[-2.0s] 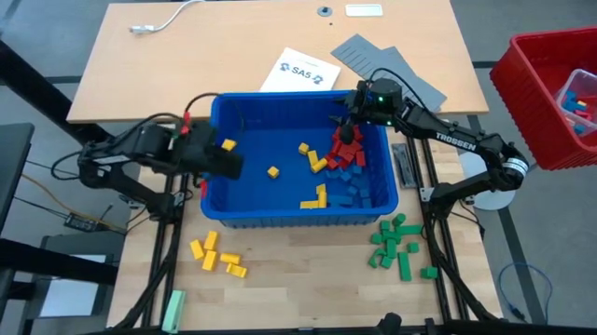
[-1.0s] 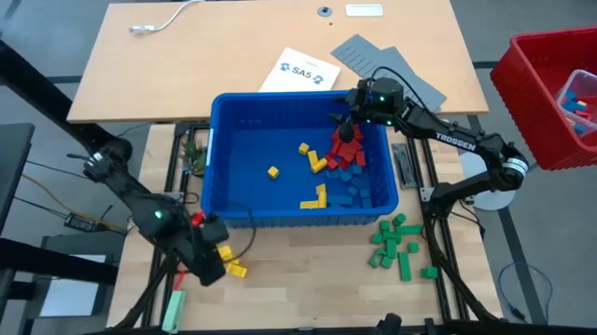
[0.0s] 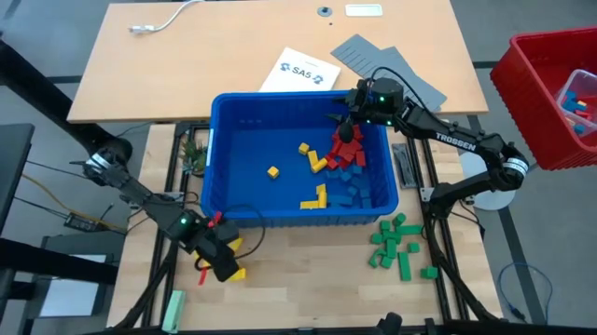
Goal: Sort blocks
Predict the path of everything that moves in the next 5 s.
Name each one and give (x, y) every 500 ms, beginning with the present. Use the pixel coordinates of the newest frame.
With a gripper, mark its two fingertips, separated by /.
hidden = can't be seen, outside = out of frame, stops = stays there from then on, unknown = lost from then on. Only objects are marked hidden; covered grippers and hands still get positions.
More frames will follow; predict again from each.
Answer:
yellow cube: (303, 148) (303, 148) (303, 148) (303, 148) (303, 148) (303, 148) (303, 148) (302, 148) (296, 162) (290, 226) (281, 264)
robot's left gripper: (224, 249)/(231, 261) (245, 221)/(254, 233) (248, 165)/(258, 178) (240, 144)/(248, 156) (235, 132)/(245, 144) (236, 130)/(246, 142) (237, 130)/(248, 142) (238, 130)/(248, 142) (231, 129)/(242, 141) (221, 126)/(230, 140) (221, 127)/(230, 141)
robot's right gripper: (325, 113)/(330, 100) (325, 113)/(330, 100) (321, 114)/(327, 100) (303, 131)/(308, 119) (303, 149)/(307, 138) (304, 154)/(307, 143) (302, 151)/(305, 143) (302, 145)/(303, 140) (295, 166)/(293, 159) (292, 233)/(290, 224) (281, 271)/(279, 262)

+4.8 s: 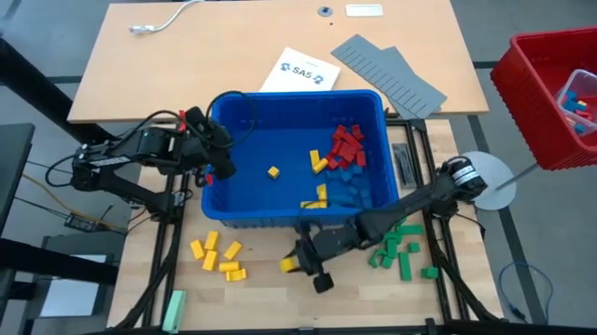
yellow cube: (287, 265) (272, 262) (264, 269) (266, 275) stops
yellow rectangular block: (314, 158) (314, 158) (314, 158) (314, 158) (314, 158) (314, 158) (314, 158) (314, 158) hidden hidden (297, 167)
robot's left gripper: (221, 127)/(230, 141) (222, 127)/(231, 141) (223, 128)/(231, 142) (224, 132)/(232, 146) (229, 130)/(237, 144) (240, 124)/(248, 139) (248, 128)/(256, 142) (250, 130)/(258, 144) (249, 131)/(256, 145) (248, 131)/(255, 146) (238, 127)/(247, 141)
robot's right gripper: (287, 268)/(284, 259) (272, 265)/(271, 257) (262, 263)/(260, 248) (268, 253)/(266, 234) (289, 164)/(294, 150) (304, 140)/(310, 130) (312, 150)/(320, 145) (309, 157)/(319, 151) (305, 159)/(314, 151) (309, 155)/(310, 153) (296, 169)/(297, 166)

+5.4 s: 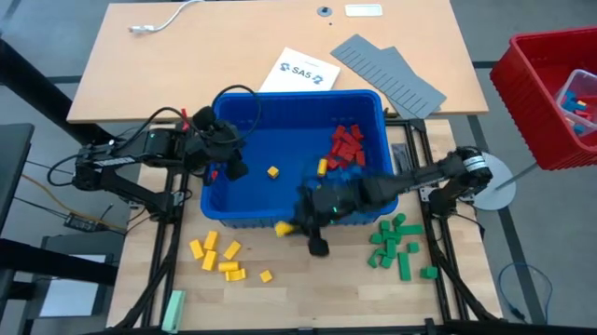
yellow rectangular block: (285, 228) (287, 267) (279, 262) (270, 263) stops
yellow cylinder block: (322, 167) (322, 167) (322, 167) (322, 167) (322, 167) (322, 167) hidden (322, 167) (321, 168) (318, 171) (312, 156)
robot's right gripper: (286, 230)/(285, 226) (289, 270)/(288, 266) (279, 264)/(278, 259) (279, 258)/(275, 244) (285, 216)/(285, 203) (295, 149)/(299, 138) (317, 163)/(317, 154) (326, 164)/(322, 154) (325, 172)/(319, 165) (321, 174)/(317, 169) (315, 159)/(314, 152)

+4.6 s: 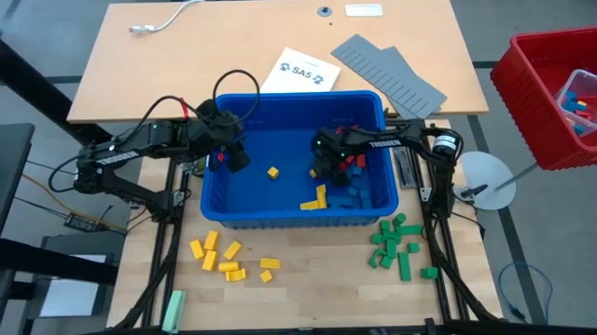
yellow cylinder block: (317, 171) (311, 152) (301, 194) (291, 235) (282, 259) (275, 255) stops
robot's left gripper: (238, 122)/(246, 135) (238, 122)/(246, 135) (238, 122)/(246, 135) (238, 121)/(246, 135) (239, 121)/(247, 135) (239, 121)/(247, 135) (242, 118)/(251, 132) (247, 116)/(256, 130) (259, 122)/(267, 135) (269, 148)/(277, 159) (270, 165)/(278, 172)
robot's right gripper: (320, 173)/(317, 168) (312, 156)/(311, 150) (295, 219)/(294, 210) (291, 274)/(291, 266) (279, 264)/(283, 252) (293, 276)/(292, 259) (299, 182)/(305, 166) (308, 141)/(313, 128) (304, 156)/(306, 146) (311, 157)/(313, 148) (315, 153)/(318, 144)

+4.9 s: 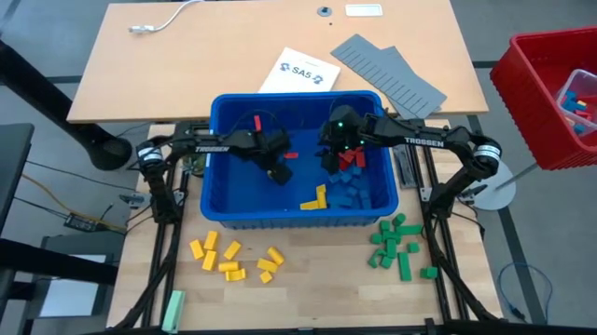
yellow cube: hidden hidden hidden (264, 177) (216, 231) (213, 237) (214, 235) (217, 236) (218, 239) stops
robot's left gripper: (273, 163)/(280, 171) (267, 171)/(275, 178) (272, 167)/(277, 172) (271, 161)/(275, 168) (222, 228)/(222, 236) (205, 242)/(208, 249) (211, 240)/(216, 247) (216, 237)/(219, 245) (218, 233)/(223, 243) (213, 243)/(216, 254) (213, 181)/(219, 193)

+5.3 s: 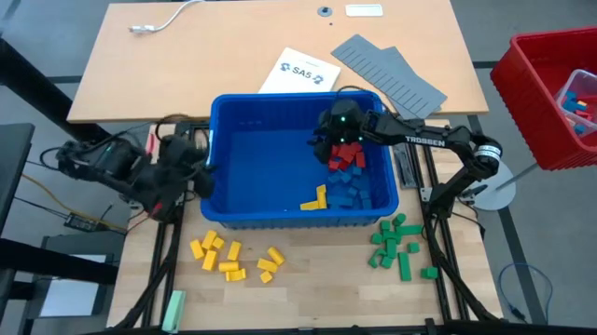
yellow triangular block: (321, 189) (321, 189) (321, 189) (321, 189) (321, 189) (323, 190) (325, 191) (325, 183) (319, 161) (311, 146) (311, 146)
yellow cylinder block: (322, 199) (322, 199) (322, 199) (322, 199) (322, 199) (324, 200) (325, 200) (324, 191) (320, 169) (317, 153) (320, 149)
yellow rectangular block: (310, 205) (310, 205) (310, 205) (310, 205) (310, 205) hidden hidden hidden hidden (312, 168) (312, 163)
yellow triangular block: hidden hidden hidden hidden hidden hidden hidden hidden hidden (281, 165) (282, 153)
robot's left gripper: (209, 155)/(219, 165) (189, 134)/(205, 139) (228, 165)/(234, 178) (245, 201)/(244, 215) (246, 215)/(245, 230) (250, 217)/(250, 224) (248, 214)/(248, 219) (246, 199)/(246, 204) (246, 195)/(246, 201) (246, 195)/(246, 200) (244, 191)/(244, 196)
robot's right gripper: (308, 141)/(312, 133) (339, 111)/(351, 98) (357, 167)/(358, 154) (359, 207)/(357, 193) (364, 221)/(362, 208) (364, 219)/(362, 210) (366, 212)/(365, 207) (368, 203)/(368, 198) (369, 198)/(368, 194) stops

